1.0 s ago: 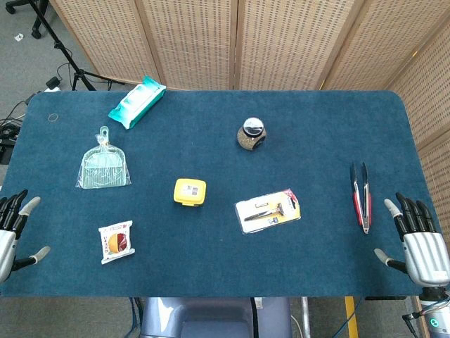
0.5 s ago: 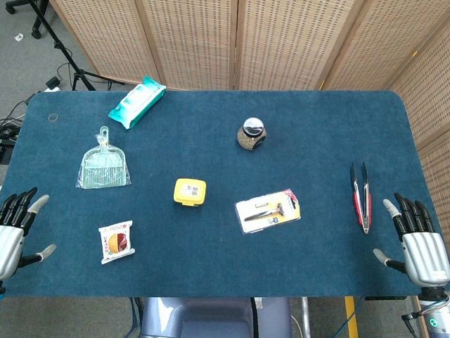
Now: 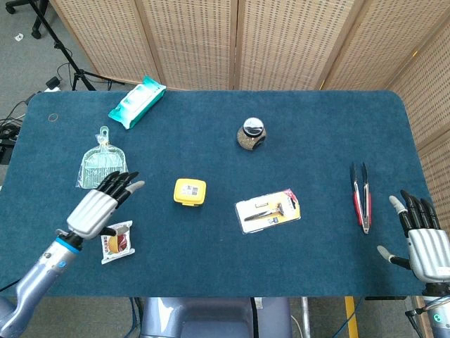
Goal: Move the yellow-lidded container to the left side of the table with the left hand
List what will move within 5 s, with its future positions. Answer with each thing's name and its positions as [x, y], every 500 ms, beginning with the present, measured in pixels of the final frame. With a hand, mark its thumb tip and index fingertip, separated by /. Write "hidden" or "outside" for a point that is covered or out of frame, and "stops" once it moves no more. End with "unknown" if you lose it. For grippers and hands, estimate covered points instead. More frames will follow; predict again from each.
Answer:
green container with yellow lid: [190, 192] [190, 192] [189, 194] [169, 195] [121, 194] [89, 204] [87, 209] [87, 209] [87, 209] [88, 210] [74, 217]
left robot hand: [122, 230]/[143, 183] [169, 217]/[184, 173] [184, 212]/[196, 174] [168, 212]/[178, 181] [119, 212]/[128, 178] [88, 221]/[94, 189] [84, 226]/[93, 192] [67, 232]/[66, 186] [76, 227]/[75, 182] [79, 225]/[82, 194] [65, 230]/[73, 203]
right robot hand: [378, 247]/[391, 197] [382, 244]/[397, 194] [385, 242]/[399, 192] [382, 243]/[396, 193] [377, 246]/[389, 196] [374, 247]/[385, 198] [375, 246]/[387, 197] [375, 248]/[387, 198] [375, 247]/[387, 197] [375, 246]/[386, 197] [373, 248]/[382, 199]

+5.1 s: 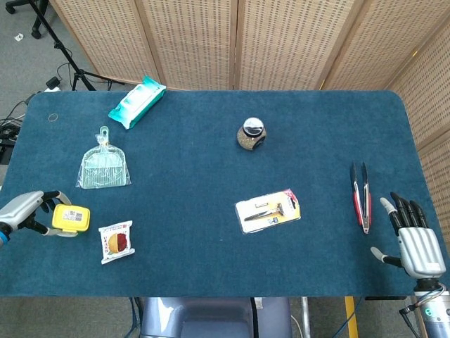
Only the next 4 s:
green container with yellow lid: [71, 219] [70, 223] [72, 216] [72, 216] [72, 216] [71, 216] [66, 218] [64, 225] [60, 232]
left robot hand: [61, 231]/[70, 204] [59, 227]/[67, 200] [54, 210]/[58, 173] [56, 244]/[64, 198] [65, 232]/[67, 187] [62, 230]/[65, 200] [57, 231]/[62, 202] [54, 234]/[62, 207] [51, 238]/[59, 213]

